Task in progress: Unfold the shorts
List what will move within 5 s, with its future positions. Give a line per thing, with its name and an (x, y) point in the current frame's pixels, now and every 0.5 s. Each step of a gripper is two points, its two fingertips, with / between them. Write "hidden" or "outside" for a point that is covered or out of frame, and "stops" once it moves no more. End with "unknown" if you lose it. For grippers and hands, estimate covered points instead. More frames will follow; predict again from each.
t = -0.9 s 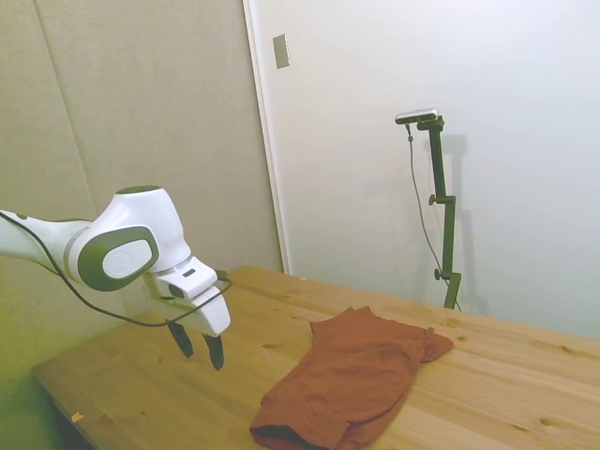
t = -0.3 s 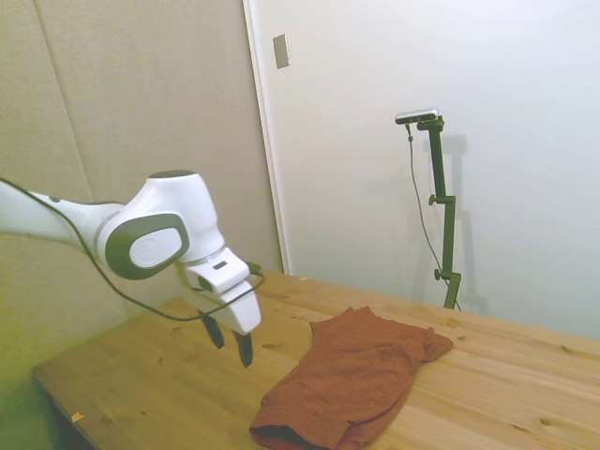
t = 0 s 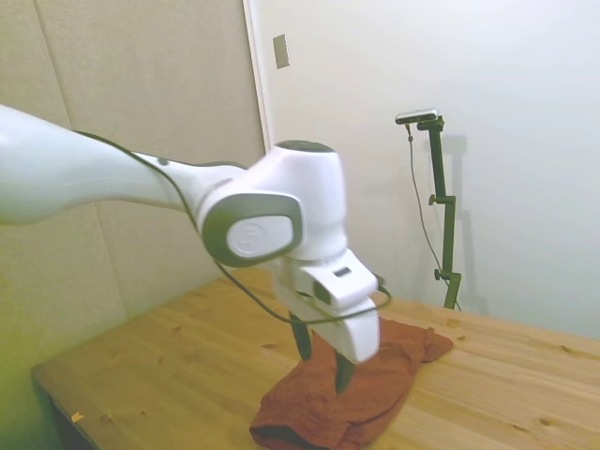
rust-colored shorts: (349, 380) (349, 380) (349, 380) (349, 380) (349, 380) (348, 380) (347, 380) (345, 380) (329, 378) (318, 379) (317, 380)
robot gripper: (306, 360)/(338, 394) (329, 412)/(367, 448) (292, 408)/(330, 448) (306, 392)/(338, 441) (299, 391)/(333, 441) (303, 396)/(326, 432) (303, 394)/(318, 418) (296, 379)/(308, 395) (251, 349)/(262, 360) (216, 344)/(228, 354) (225, 320)/(244, 334)

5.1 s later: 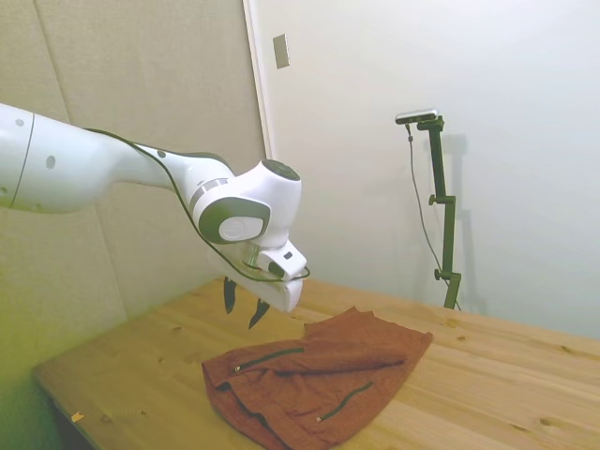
rust-colored shorts: (317, 381) (317, 381) (317, 381) (317, 381) (317, 381) (317, 380) (316, 378) (316, 377) (314, 366) stops
robot gripper: (229, 314)/(249, 329) (335, 314)/(364, 336) (372, 332)/(393, 355) (379, 341)/(398, 365) (378, 344)/(395, 363) (367, 333)/(380, 346) (354, 318)/(363, 326) (341, 303)/(345, 306) (300, 268)/(304, 271) (297, 272)/(305, 277) (294, 276)/(306, 282)

